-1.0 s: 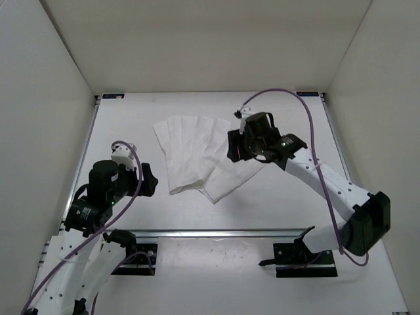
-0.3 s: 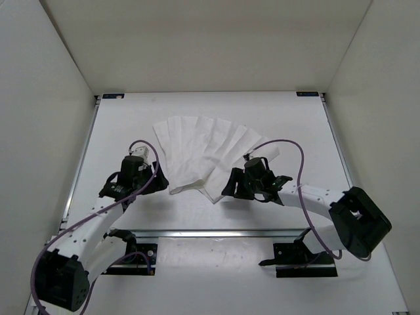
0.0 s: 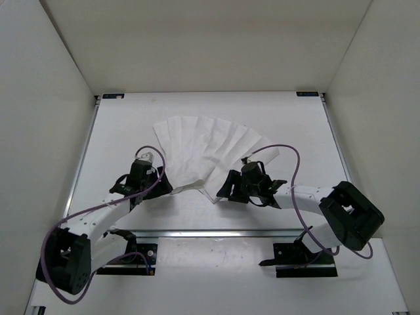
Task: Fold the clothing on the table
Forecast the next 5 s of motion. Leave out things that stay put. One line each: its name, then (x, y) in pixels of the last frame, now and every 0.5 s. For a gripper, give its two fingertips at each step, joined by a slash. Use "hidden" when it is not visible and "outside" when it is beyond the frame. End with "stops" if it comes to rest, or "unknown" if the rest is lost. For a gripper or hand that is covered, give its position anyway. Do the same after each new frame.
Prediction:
white pleated skirt: (210, 155) (211, 154) (214, 160) (213, 162) (213, 162) (213, 161) (207, 141) (192, 96) (209, 153) (216, 170) (221, 172)
left gripper: (173, 190)/(163, 169) (173, 190)/(168, 180) (171, 195)/(168, 186) (173, 199)/(167, 175) (171, 198)/(166, 183) (166, 178)/(165, 175) (160, 130)/(158, 127) (157, 85)/(156, 82) (174, 186)/(172, 183) (178, 206)/(177, 203) (179, 186)/(178, 183)
right gripper: (217, 196)/(230, 171) (238, 185)/(243, 175) (257, 191)/(265, 164) (245, 199)/(254, 172) (237, 200)/(242, 184) (241, 183)/(242, 180) (241, 134)/(241, 131) (233, 84)/(233, 81) (246, 174)/(247, 171) (251, 205)/(252, 201) (258, 188)/(258, 185)

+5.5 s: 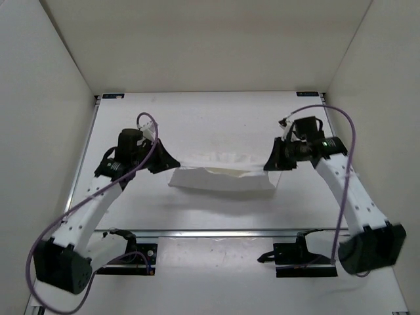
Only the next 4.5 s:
white pleated skirt: (224, 172) (220, 164) (220, 163) (220, 163) (222, 163) (225, 163) (222, 163) (213, 163) (208, 164) (205, 165)
left gripper: (180, 165)/(179, 163) (182, 135)/(167, 114) (180, 170)/(167, 148) (178, 179)/(168, 161) (177, 180)/(172, 172) (182, 183)/(180, 180) (189, 184)/(187, 182) (189, 183)/(187, 180) (186, 180)/(184, 178) (182, 178)/(180, 175)
right gripper: (264, 170)/(264, 167) (258, 133)/(264, 106) (262, 167)/(276, 142) (258, 174)/(273, 154) (261, 177)/(271, 166) (268, 171)/(273, 167) (247, 162)/(248, 159) (213, 160)/(213, 157) (207, 160)/(208, 156) (205, 157)/(207, 153)

